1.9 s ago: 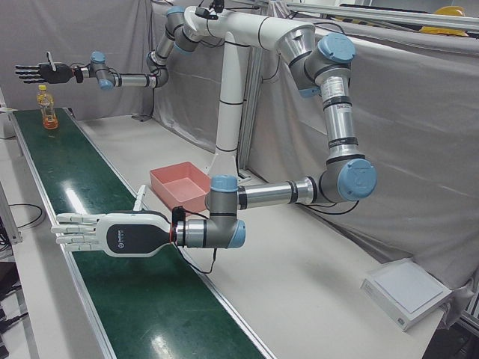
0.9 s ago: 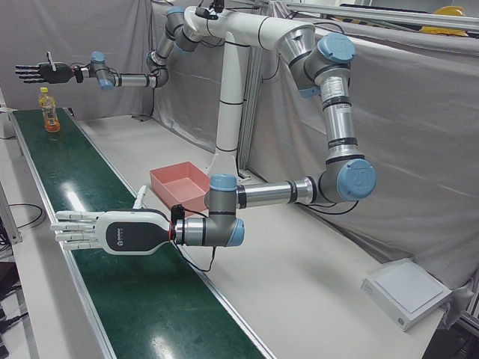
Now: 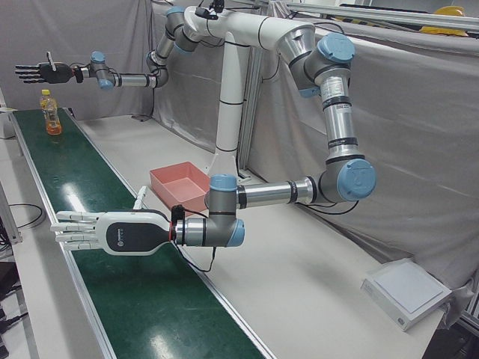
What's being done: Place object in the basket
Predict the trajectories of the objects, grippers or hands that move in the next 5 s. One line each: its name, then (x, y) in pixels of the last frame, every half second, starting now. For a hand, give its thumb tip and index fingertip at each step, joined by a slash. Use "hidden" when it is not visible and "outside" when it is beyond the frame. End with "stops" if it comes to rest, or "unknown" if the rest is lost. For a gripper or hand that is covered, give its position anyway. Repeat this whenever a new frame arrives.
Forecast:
plastic drink bottle with yellow cap: (50, 114) (51, 115) (52, 117) (53, 118) (54, 120) (55, 121) (56, 122) (58, 124) (59, 126) (60, 127) (61, 129)
right robot hand: (144, 187)/(56, 215) (144, 187)/(56, 215) (144, 187)/(56, 215) (144, 187)/(56, 215) (144, 187)/(56, 215) (143, 186)/(56, 213) (143, 185)/(56, 212) (143, 185)/(56, 211) (143, 183)/(56, 207) (143, 181)/(57, 205) (144, 178)/(57, 201)

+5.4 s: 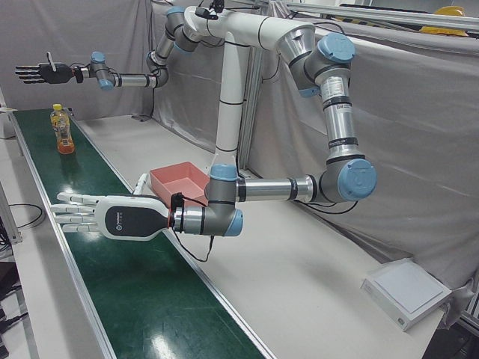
plastic drink bottle with yellow cap: (62, 131) (63, 133) (64, 134) (66, 136) (67, 138) (68, 140) (70, 142) (71, 144) (72, 146) (74, 148) (75, 150)

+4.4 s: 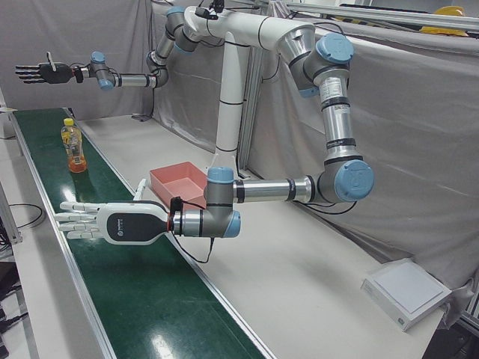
plastic drink bottle with yellow cap: (73, 147) (75, 149) (76, 152) (78, 154) (79, 156) (81, 159) (82, 161) (84, 164) (86, 166) (88, 169) (90, 172)
right robot hand: (144, 179)/(60, 205) (144, 180)/(60, 205) (143, 181)/(60, 205) (143, 182)/(60, 204) (142, 182)/(60, 203) (143, 182)/(60, 205) (143, 181)/(62, 203) (144, 180)/(64, 201) (137, 173)/(60, 192) (131, 167)/(56, 185) (129, 165)/(55, 182)

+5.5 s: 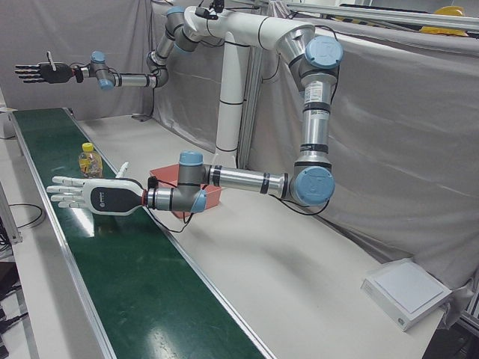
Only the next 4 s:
plastic drink bottle with yellow cap: (93, 176) (95, 178) (97, 180) (100, 182) (102, 168) (119, 158) (141, 151) (160, 145) (167, 143)
right robot hand: (127, 163)/(53, 179) (121, 163)/(62, 175) (116, 163)/(72, 170) (111, 162)/(81, 165) (113, 149)/(83, 151) (128, 142)/(101, 143) (149, 136)/(125, 137) (167, 130)/(144, 132) (179, 124)/(148, 131)

